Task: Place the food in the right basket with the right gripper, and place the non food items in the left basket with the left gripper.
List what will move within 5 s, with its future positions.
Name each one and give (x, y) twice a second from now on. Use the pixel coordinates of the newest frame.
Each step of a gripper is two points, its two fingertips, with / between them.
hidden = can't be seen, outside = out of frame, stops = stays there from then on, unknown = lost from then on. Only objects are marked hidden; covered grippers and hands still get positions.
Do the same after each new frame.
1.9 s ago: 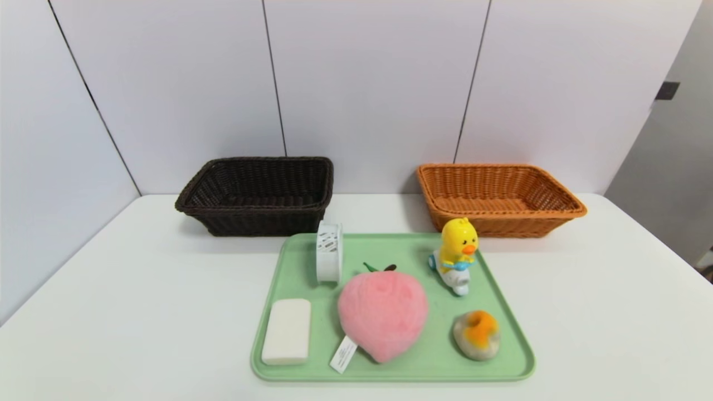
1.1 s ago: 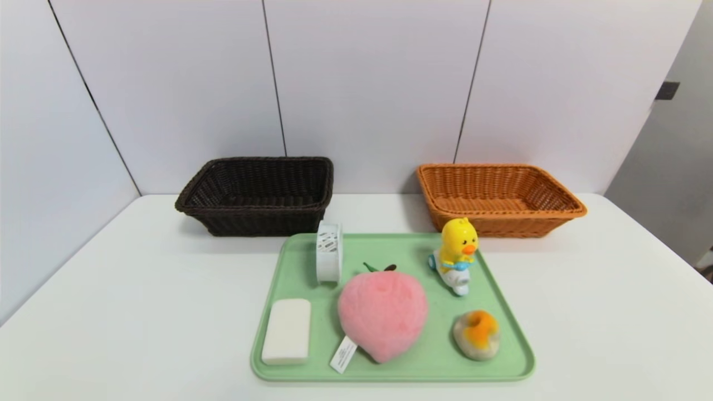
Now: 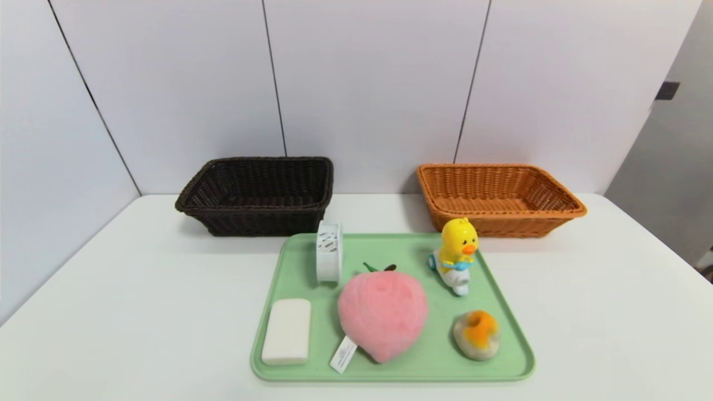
white round plastic case: (329, 253) (329, 253) (329, 253) (329, 253) (329, 253) (329, 253) (329, 253) (329, 253) (329, 253) (327, 253) (316, 247)
robot's left gripper: outside outside outside/(68, 309) (52, 247)/(120, 238) (139, 244)/(196, 236) (218, 236)/(281, 232) (278, 243)/(342, 239) (303, 240)/(362, 244) (310, 242)/(363, 247) (319, 244)/(343, 247) (312, 239)/(330, 241)
robot's right gripper: outside outside outside (664, 244)/outside (625, 248)/(691, 240) (603, 248)/(661, 231) (577, 222)/(627, 219) (575, 225)/(625, 222) (575, 231)/(624, 227) stops

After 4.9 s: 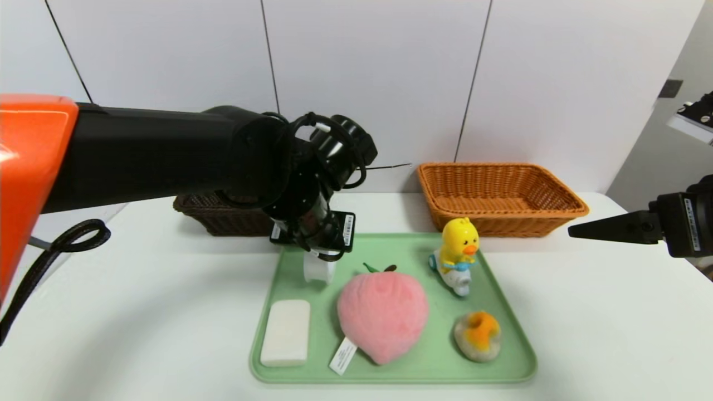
white round plastic case: (321, 252) (281, 215) (242, 179) (206, 146) (215, 168) (222, 184) (223, 188) (223, 188) (223, 188) hidden hidden
robot's left gripper: (314, 240)/(332, 241) (289, 212)/(310, 215) (217, 139)/(236, 141) (199, 134)/(215, 136) (212, 163)/(227, 164) (213, 177)/(231, 178) (201, 173)/(237, 173) (161, 123)/(213, 122) (172, 126)/(237, 122) (220, 198)/(293, 184) (234, 277)/(311, 269)
robot's right gripper: (574, 234)/(624, 230) (575, 233)/(625, 230) (570, 221)/(619, 218) (566, 226)/(614, 221) (566, 226)/(615, 221) (566, 226)/(614, 221) (566, 226)/(615, 221) (571, 226)/(620, 221) (581, 218)/(629, 213) (585, 222)/(634, 216) (584, 223)/(633, 218)

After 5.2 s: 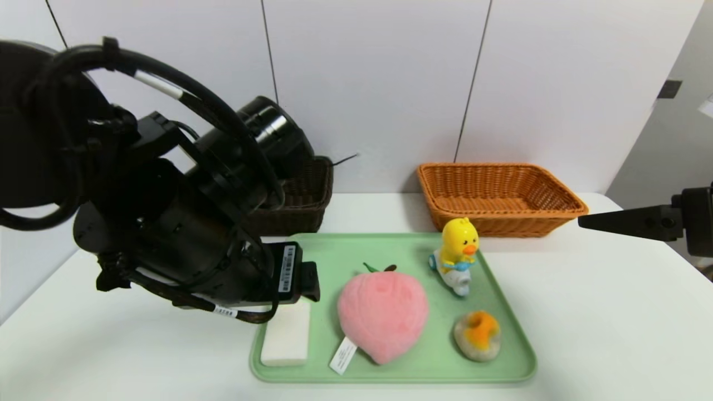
white soap bar: (286, 332) (286, 332) (286, 332) (286, 332) (286, 332) (286, 332) (290, 332) (292, 327) (284, 300) (275, 250) (266, 200)
robot's left gripper: (237, 298)/(314, 294) (260, 324)/(335, 322) (259, 327)/(331, 326) (260, 330)/(328, 328) (261, 333)/(327, 332) (267, 332)/(332, 331) (271, 335)/(329, 334) (279, 333)/(315, 333) (268, 301)/(305, 302) (261, 211)/(297, 211) (254, 166)/(285, 166)

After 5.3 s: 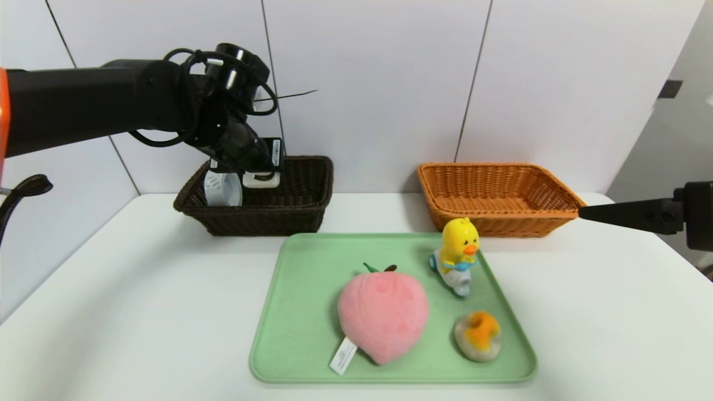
white soap bar: (262, 174) (262, 189) (274, 202) stops
robot's left gripper: (251, 167)/(279, 167) (251, 181)/(277, 180) (252, 192)/(284, 191) (244, 185)/(285, 184) (228, 139)/(279, 137) (226, 152)/(289, 145) (206, 196)/(277, 194) (191, 209)/(264, 208) (193, 211)/(265, 210) (196, 214)/(268, 214) (199, 219)/(270, 220)
robot's right gripper: (584, 215)/(633, 210) (585, 221)/(634, 215) (585, 220)/(634, 215) (585, 218)/(634, 212) (585, 215)/(634, 209) (578, 214)/(625, 204) (515, 240)/(551, 210) (438, 284)/(476, 239) (394, 273)/(439, 235) (371, 295)/(414, 255) (367, 315)/(410, 273)

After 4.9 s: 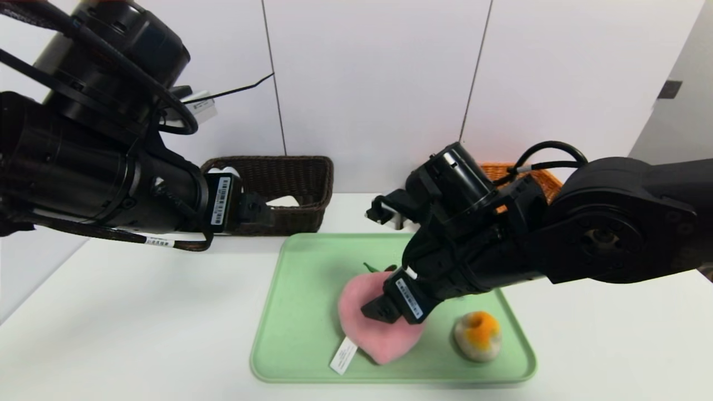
pink plush peach: (382, 314) (382, 315) (381, 316) (385, 286) (418, 227) (460, 160) (470, 159) (472, 173) stops
robot's right gripper: (369, 312)/(411, 270) (369, 320)/(405, 281) (382, 309)/(395, 295) (391, 283)/(398, 275) (423, 190)/(432, 186) (467, 142)/(476, 140) (484, 154)/(492, 153) (478, 170)/(485, 169) stops

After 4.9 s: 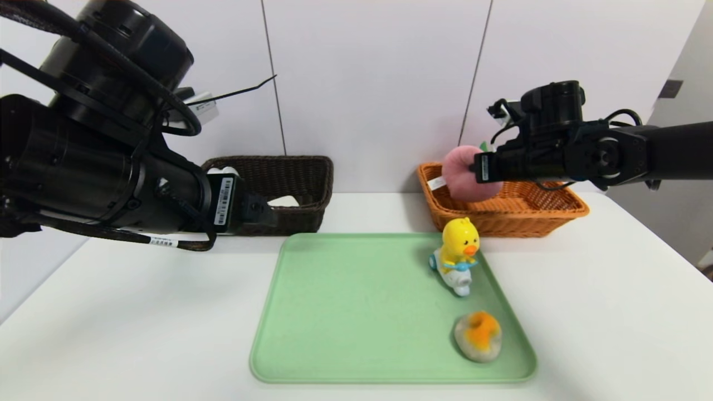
pink plush peach: (472, 174) (474, 190) stops
orange-topped round bun: (477, 335) (477, 335) (477, 335) (477, 335) (477, 335) (477, 335) (477, 335) (477, 335) (477, 336) (476, 337) (471, 300)
robot's right gripper: (477, 169)/(485, 167) (467, 170)/(496, 166) (473, 162)/(512, 157) (502, 170)/(549, 161) (530, 220)/(576, 196) (528, 299)/(566, 258) (511, 348)/(545, 299) (473, 356)/(505, 306) (467, 354)/(494, 314) (479, 334)/(481, 332) (479, 308)/(480, 306)

